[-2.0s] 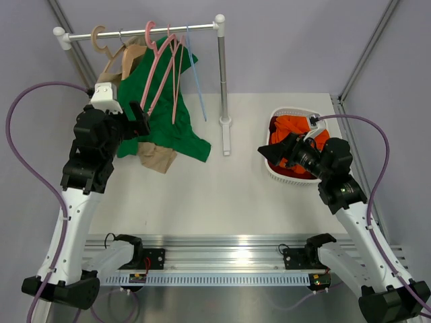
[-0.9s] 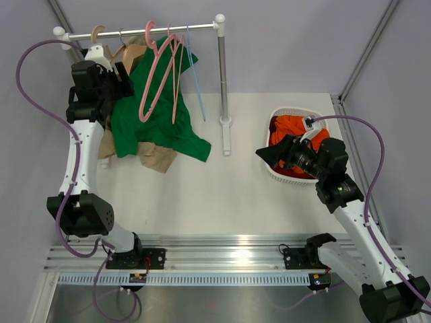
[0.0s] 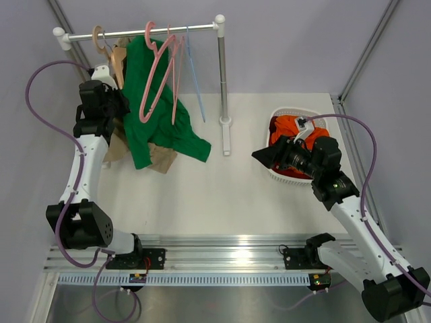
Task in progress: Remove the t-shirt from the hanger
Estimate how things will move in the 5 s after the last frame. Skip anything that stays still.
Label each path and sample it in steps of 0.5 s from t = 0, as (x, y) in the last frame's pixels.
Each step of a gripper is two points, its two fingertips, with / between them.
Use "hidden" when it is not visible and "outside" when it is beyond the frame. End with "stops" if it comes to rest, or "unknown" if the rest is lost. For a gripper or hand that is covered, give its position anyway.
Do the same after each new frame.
green t-shirt: (158, 112) (151, 112) (151, 127) (154, 149) (159, 158) (165, 153) (171, 157) (174, 160) (176, 164) (176, 162) (172, 153)
wooden hanger with metal hook: (124, 71) (120, 66) (121, 84) (126, 116) (135, 127) (144, 131) (151, 143) (150, 144) (149, 147) (147, 144) (140, 131)
thick pink hanger: (156, 71) (157, 70) (156, 71) (158, 71) (163, 69) (168, 68) (166, 67) (167, 69) (166, 70) (171, 69) (167, 70)
thin pink hanger: (176, 74) (176, 73) (176, 74) (176, 74) (177, 73) (184, 73) (186, 70) (184, 71) (183, 71) stops
blue wire hanger: (195, 73) (195, 72) (195, 73) (195, 73) (195, 73) (196, 73) (201, 69) (201, 67) (199, 71) (197, 72) (194, 73)
robot's left gripper: (126, 101)/(127, 101) (118, 88)/(120, 87) (117, 112)/(119, 111) (118, 147)/(120, 147) (129, 159)/(130, 159) (127, 162)/(142, 166) (126, 137)/(141, 136) (135, 141)/(145, 139) (142, 140)/(147, 138) (141, 141)/(142, 141) (130, 129)/(132, 128)
robot's right gripper: (253, 153)/(263, 152) (233, 147)/(243, 142) (192, 146)/(204, 139) (134, 132)/(151, 125) (116, 152)/(132, 145) (135, 151)/(141, 149) (147, 165)/(151, 163) (144, 168)/(149, 165) (144, 173)/(148, 170) (146, 184)/(165, 172) (161, 226)/(175, 207)

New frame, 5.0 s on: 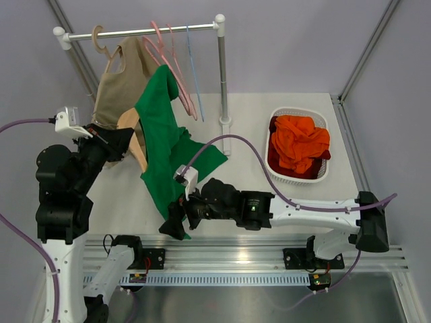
green t-shirt: (172, 152) (169, 153) (170, 141) (171, 124) (187, 157) (200, 172) (268, 158) (305, 98) (310, 123) (300, 137) (304, 136)
wooden hanger with metal hook: (139, 131) (138, 132) (141, 128) (130, 126) (111, 149) (131, 195) (147, 192) (164, 178) (166, 168) (166, 170) (158, 159)
blue wire hanger: (194, 73) (192, 73) (194, 73) (196, 73) (199, 71) (200, 69) (201, 67) (201, 69) (199, 70) stops
robot's left gripper: (130, 128)/(131, 128) (125, 120)/(127, 120) (127, 117)/(129, 117) (127, 128)/(128, 128) (102, 105)/(103, 105) (133, 162)/(135, 162) (144, 168)/(145, 168) (148, 174)/(149, 175) (145, 168)/(147, 168) (148, 167)/(150, 167) (140, 160)/(141, 160)
robot's right gripper: (160, 228)/(174, 209) (182, 229)/(182, 229) (199, 213)/(199, 213) (208, 183)/(208, 183) (226, 193)/(226, 193) (238, 163)/(238, 163) (299, 96)/(299, 96) outside (369, 29)/(369, 29) (312, 100)/(312, 100) (301, 142)/(301, 142)

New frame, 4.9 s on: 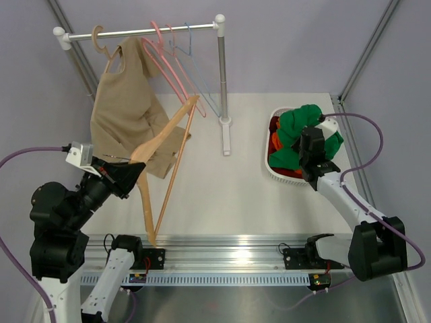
wooden hanger with metal hook: (161, 162) (138, 139) (122, 114) (124, 94) (132, 82) (140, 82) (143, 98) (159, 128) (158, 132) stops
tan t-shirt: (133, 114) (133, 114) (134, 114) (135, 115) (138, 117) (141, 117) (141, 116) (138, 114) (134, 111) (130, 109) (126, 107)
thin pink hanger: (182, 73) (181, 73) (181, 73) (179, 73) (178, 73) (176, 73) (172, 73) (170, 72) (172, 72) stops
robot's left gripper: (142, 161)/(144, 162) (117, 145)/(118, 145) (112, 97)/(114, 97) (121, 75)/(123, 75) (126, 63)/(127, 62) (135, 59)/(137, 59) (140, 74)/(142, 74) (138, 74)/(143, 74) (138, 114)/(139, 114) (147, 150)/(149, 149) (149, 140)/(153, 137)
robot's right gripper: (301, 138)/(301, 138) (295, 136)/(311, 147) (292, 132)/(308, 142) (277, 145)/(293, 151) (266, 150)/(283, 155) (264, 151)/(281, 155) (262, 150)/(279, 153) (263, 150)/(280, 153) (260, 152)/(277, 154) (258, 153)/(274, 154) (260, 155)/(276, 156)

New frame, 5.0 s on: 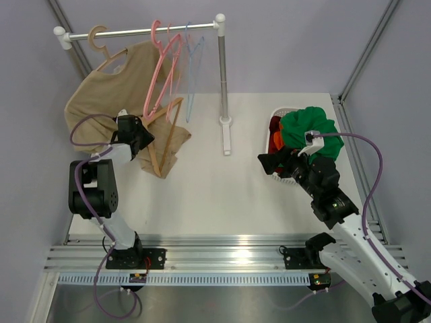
wooden hanger with metal hook: (160, 133) (161, 133) (163, 133) (162, 131) (162, 136) (158, 148) (167, 165) (180, 187) (195, 196) (199, 200) (207, 193)
robot's left gripper: (149, 140)/(153, 137) (147, 144)/(151, 140) (150, 148)/(155, 145) (154, 144)/(157, 142) (153, 148)/(156, 146) (153, 157)/(155, 156) (153, 169)/(154, 169) (166, 184)/(168, 184) (172, 197)/(173, 198) (174, 202)/(175, 203) (157, 176)/(172, 190)
robot's right gripper: (260, 155)/(276, 156) (259, 156)/(275, 156) (259, 156)/(275, 156) (255, 158)/(272, 158) (255, 157)/(271, 155) (244, 164)/(258, 160) (223, 168)/(233, 160) (211, 178)/(218, 161) (220, 190)/(218, 172) (210, 190)/(207, 182) (214, 177)/(215, 175)

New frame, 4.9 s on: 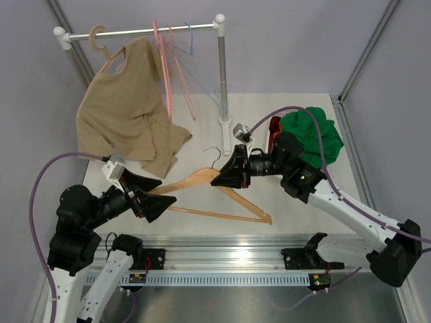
wooden hanger with metal hook: (204, 196) (224, 172) (222, 163) (221, 163) (220, 166) (213, 163) (198, 161) (177, 166) (143, 157) (112, 128) (89, 121)
thin pink hanger: (180, 73) (180, 73) (180, 73) (180, 73) (180, 73) (179, 74) (177, 74) (175, 74) (174, 73) (173, 73) (171, 72)
robot's left gripper: (162, 181)/(176, 196) (154, 177)/(170, 182) (171, 183)/(187, 184) (205, 184)/(226, 191) (221, 180)/(236, 185) (231, 181)/(236, 182) (209, 179)/(212, 180) (179, 183)/(181, 184) (148, 180)/(148, 182) (115, 151)/(115, 153) (97, 132)/(98, 132)
robot's right gripper: (211, 181)/(211, 179) (242, 153)/(243, 153) (228, 148)/(230, 148) (227, 149)/(230, 149) (228, 150)/(230, 150) (228, 150)/(230, 150) (222, 154)/(236, 150) (234, 168)/(250, 159) (236, 169)/(252, 160) (230, 170)/(246, 161) (224, 172)/(241, 163)

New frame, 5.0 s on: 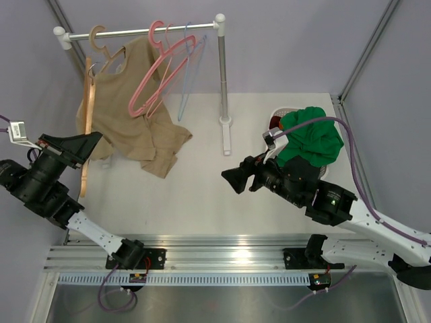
wooden hanger with metal hook: (88, 120) (94, 95) (131, 91) (152, 77) (124, 85) (138, 100) (131, 95) (127, 80) (131, 74) (141, 68) (144, 74)
tan t-shirt: (128, 112) (128, 112) (128, 112) (128, 112) (126, 112) (125, 112) (127, 112) (134, 117) stops
beige plastic hanger: (110, 57) (110, 57) (110, 57) (110, 57) (96, 59) (93, 59) stops
thin pink hanger: (171, 72) (172, 72) (173, 72) (173, 73) (174, 73) (175, 74) (176, 74) (176, 74) (177, 73) (178, 73) (182, 73)
robot's left gripper: (97, 133)/(99, 133) (105, 129)/(109, 130) (136, 114)/(142, 116) (162, 98)/(167, 99) (135, 108)/(138, 107) (150, 114)/(152, 114) (137, 98)/(138, 97) (134, 86)/(135, 84) (143, 78)/(144, 76) (153, 74)/(155, 72) (156, 81)/(158, 78)
robot's right gripper: (223, 172)/(240, 163) (219, 172)/(236, 163) (221, 169)/(237, 160) (235, 170)/(251, 161) (229, 173)/(246, 164) (225, 174)/(242, 165) (215, 171)/(230, 161) (210, 174)/(226, 164) (212, 175)/(227, 164) stops

